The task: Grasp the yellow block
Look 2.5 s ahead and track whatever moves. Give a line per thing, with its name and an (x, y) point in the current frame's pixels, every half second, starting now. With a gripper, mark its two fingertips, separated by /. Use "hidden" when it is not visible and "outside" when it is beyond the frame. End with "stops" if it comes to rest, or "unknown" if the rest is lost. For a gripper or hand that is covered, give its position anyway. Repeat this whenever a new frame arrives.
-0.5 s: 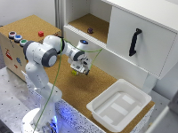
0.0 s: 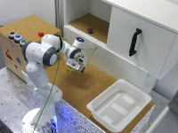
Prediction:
gripper: (74, 67)/(74, 67) (72, 63)/(72, 63) (70, 59)/(68, 58) (71, 63)/(62, 61) (71, 66)/(62, 65) (73, 66)/(63, 66)

